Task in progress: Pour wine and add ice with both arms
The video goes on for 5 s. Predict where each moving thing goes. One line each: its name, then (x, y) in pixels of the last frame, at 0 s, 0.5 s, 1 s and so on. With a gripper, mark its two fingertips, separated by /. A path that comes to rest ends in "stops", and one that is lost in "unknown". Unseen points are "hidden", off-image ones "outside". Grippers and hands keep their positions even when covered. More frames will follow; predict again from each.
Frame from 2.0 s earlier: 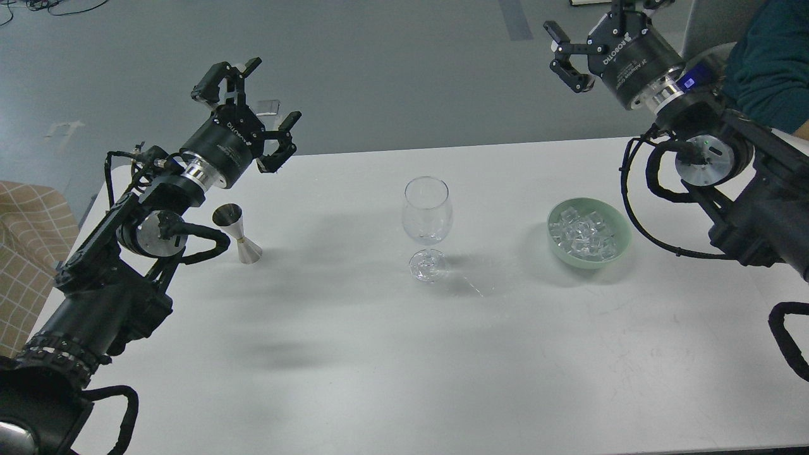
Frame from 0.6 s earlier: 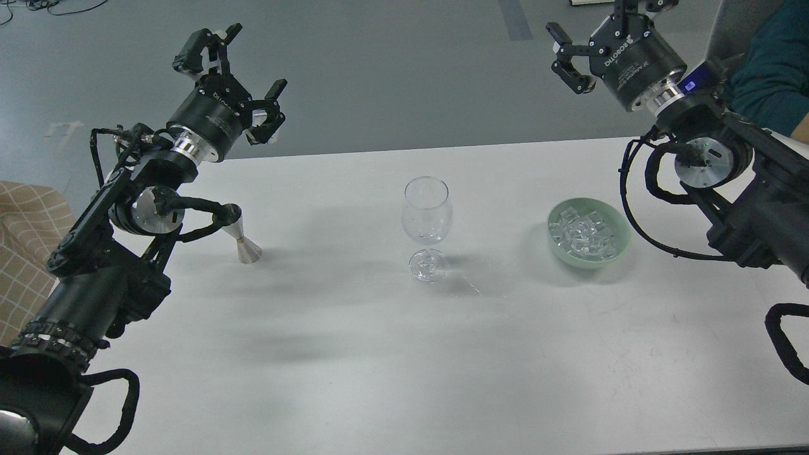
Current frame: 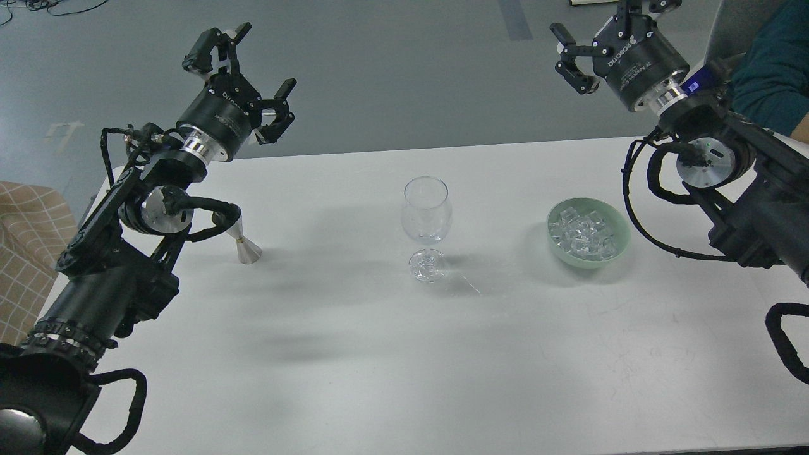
robot's left gripper: (248, 28)/(290, 79) (247, 29)/(289, 79) (247, 26)/(289, 76) (225, 14)/(275, 64) (173, 78)/(230, 127) (163, 192)/(221, 223) (194, 246)/(245, 263) (196, 242)/(246, 254) (205, 230)/(255, 242) (217, 221)/(263, 232) (237, 224)/(253, 228)
robot's right gripper: outside/(554, 28) outside/(556, 28) outside/(555, 29) outside/(558, 28) outside/(558, 30) outside/(555, 36) outside/(555, 40) outside/(556, 46) stops

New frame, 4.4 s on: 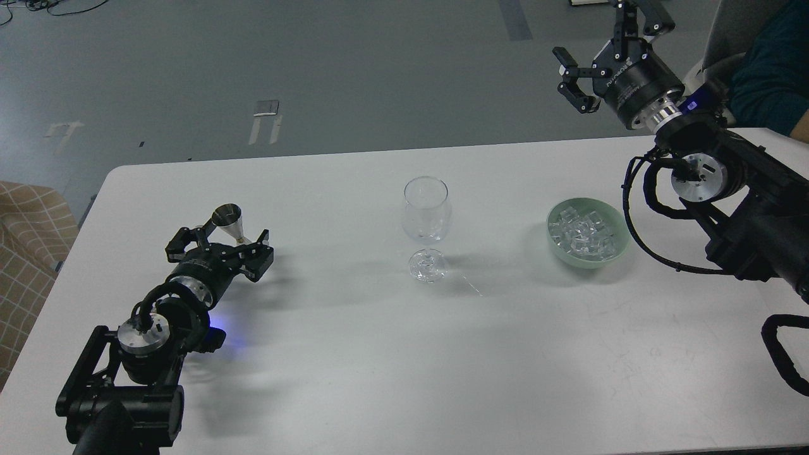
steel jigger: (238, 234) (241, 224) (244, 214) (258, 192) (293, 178) (327, 164) (347, 153) (358, 154) (373, 163) (380, 167) (381, 169)
robot's left gripper: (215, 222)/(262, 233) (235, 223)/(254, 227) (240, 216)/(240, 216) (259, 185)/(259, 185) (316, 174)/(316, 174) (332, 163)/(332, 163) (351, 154)/(351, 154) (361, 151)/(361, 151) (376, 156)/(376, 156) (377, 158)/(377, 158) (380, 163)/(380, 163)
robot's right gripper: outside/(558, 51) outside/(557, 52) outside/(556, 55) outside/(558, 55) (598, 2)/(558, 58) (597, 5)/(557, 60) (597, 5)/(557, 60) (594, 11)/(555, 66) (593, 11)/(555, 66) (590, 13)/(551, 67) (590, 17)/(552, 71)

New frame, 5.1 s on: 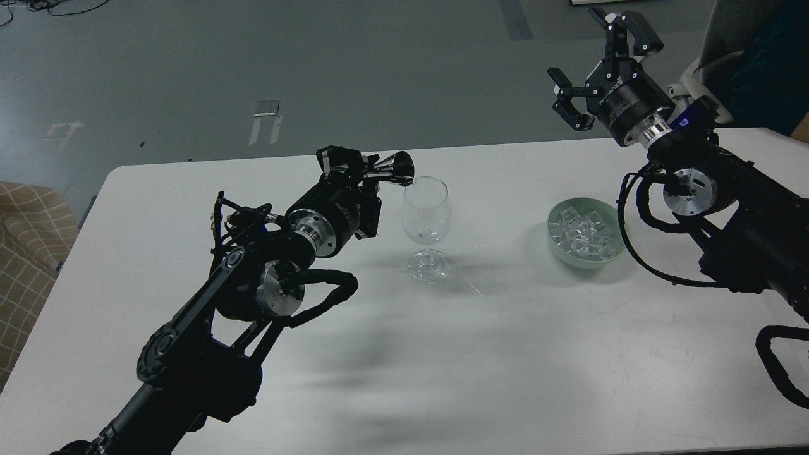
steel jigger: (379, 169) (378, 167) (376, 165) (373, 159) (373, 151) (364, 141) (297, 143) (276, 184) (269, 207) (269, 218) (269, 224)
robot's left gripper: (377, 162)/(377, 162) (373, 165)/(373, 165) (366, 159)/(366, 159) (367, 145)/(367, 145) (371, 135)/(371, 135) (360, 126)/(360, 126) (295, 135)/(295, 135) (281, 182)/(287, 185) (264, 200)/(279, 206) (261, 204)/(279, 212) (258, 209)/(280, 218)
robot's right gripper: (590, 17)/(552, 71) (590, 17)/(552, 71) (590, 18)/(552, 72) (591, 23)/(553, 77) (590, 24)/(552, 77) (590, 25)/(553, 78) (587, 26)/(550, 80) (587, 31)/(551, 84) (579, 39)/(545, 91) stops

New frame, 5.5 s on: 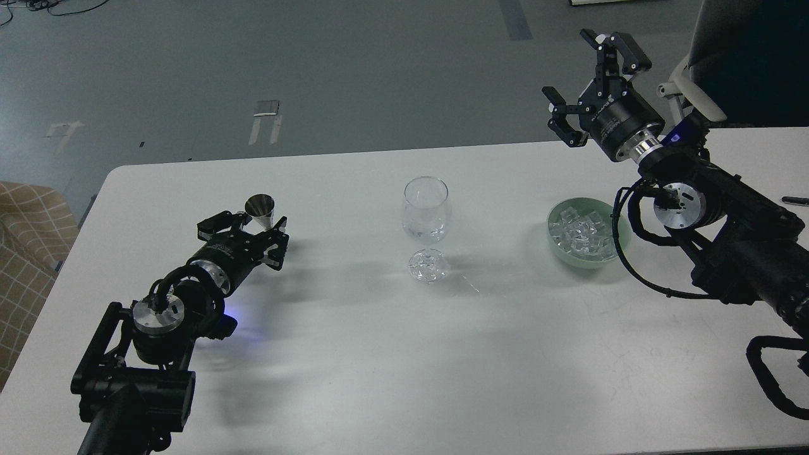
robot's left gripper: (254, 209)/(283, 221) (235, 216)/(281, 235) (200, 233)/(247, 258) (128, 171)/(174, 212) (147, 117)/(196, 160) (155, 121)/(203, 163) (163, 122)/(211, 164) stops
robot's right gripper: (581, 38)/(546, 90) (581, 39)/(546, 91) (588, 37)/(553, 89) (602, 41)/(598, 91) (601, 171)/(641, 163) (585, 220)/(612, 206) (583, 233)/(605, 220) (575, 234)/(596, 222) (579, 236)/(599, 223) (576, 238)/(593, 227) (582, 233)/(588, 229)

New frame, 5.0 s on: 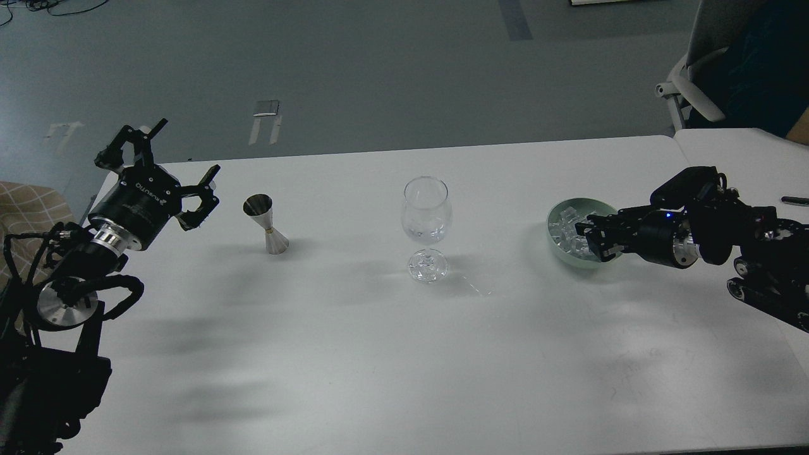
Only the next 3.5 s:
clear ice cube: (583, 230) (621, 151) (564, 90) (456, 166) (433, 177) (429, 192) (429, 231) (429, 231)
robot's left gripper: (165, 124)/(213, 165) (165, 123)/(214, 165) (166, 117)/(215, 160) (173, 119)/(221, 161) (172, 121)/(221, 163) (171, 120)/(219, 162) (167, 115)/(215, 158) (168, 94)/(212, 140)
robot's right gripper: (582, 233)/(588, 229) (609, 180)/(610, 180) (560, 81)/(560, 81) (460, 163)/(461, 162) (432, 177)/(438, 169) (428, 188)/(443, 164) (431, 57)/(475, 42) outside/(530, 10)

